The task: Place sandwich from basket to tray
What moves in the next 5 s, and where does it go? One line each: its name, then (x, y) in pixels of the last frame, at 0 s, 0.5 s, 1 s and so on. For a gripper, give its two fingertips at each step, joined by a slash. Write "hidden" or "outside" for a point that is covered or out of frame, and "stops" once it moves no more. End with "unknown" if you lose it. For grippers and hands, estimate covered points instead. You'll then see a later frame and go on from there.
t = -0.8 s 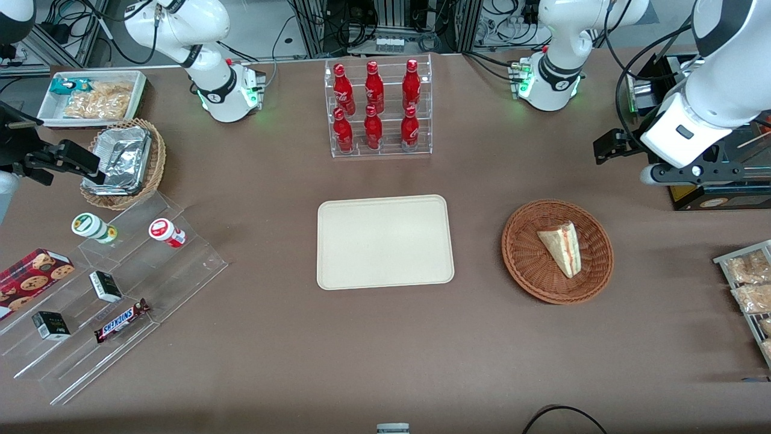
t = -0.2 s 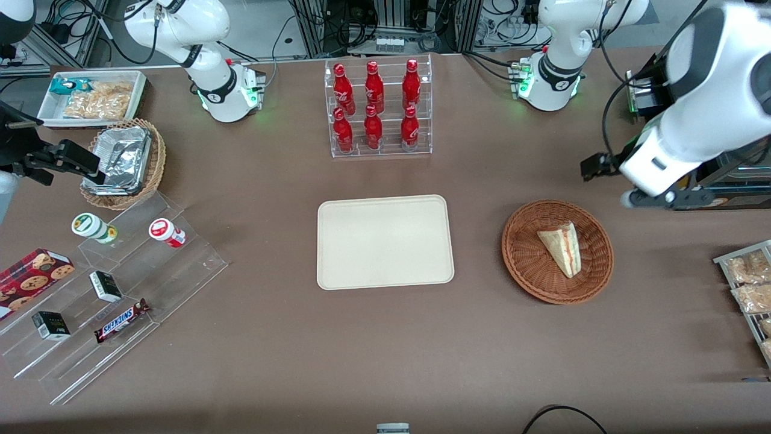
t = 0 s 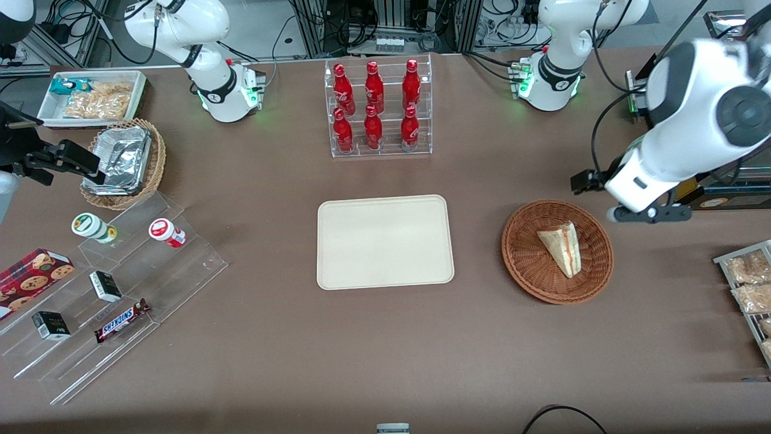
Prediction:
triangular sandwich: (561, 248) (561, 248) (561, 248) (561, 248) (561, 248) (546, 244) (527, 239) (475, 239) (420, 239) (393, 243) (388, 246)
gripper: (578, 190)/(620, 189) (566, 213)/(603, 212) (563, 225)/(597, 220) (556, 240)/(583, 226) (551, 242)/(574, 226) (558, 238)/(567, 232) (530, 224)/(535, 222) (453, 217)/(458, 216) (404, 218)/(409, 217) (389, 228)/(394, 227) (384, 229)/(390, 228)

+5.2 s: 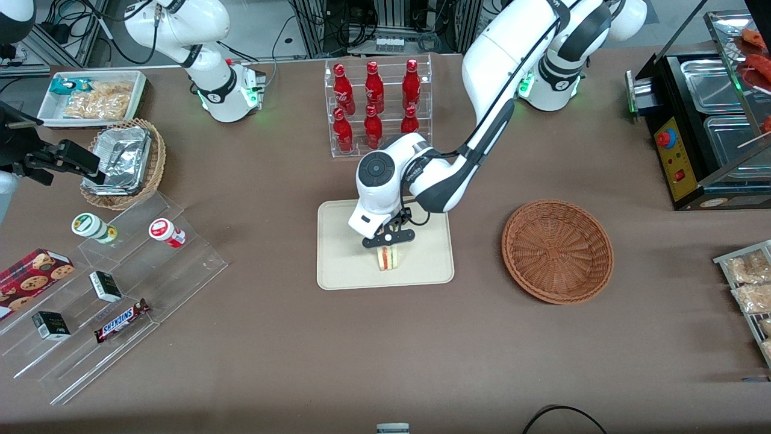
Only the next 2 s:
gripper: (380, 230)/(392, 228) (370, 228)/(403, 221) (417, 232)/(451, 218) (468, 242)/(503, 226) (524, 216)/(564, 207)

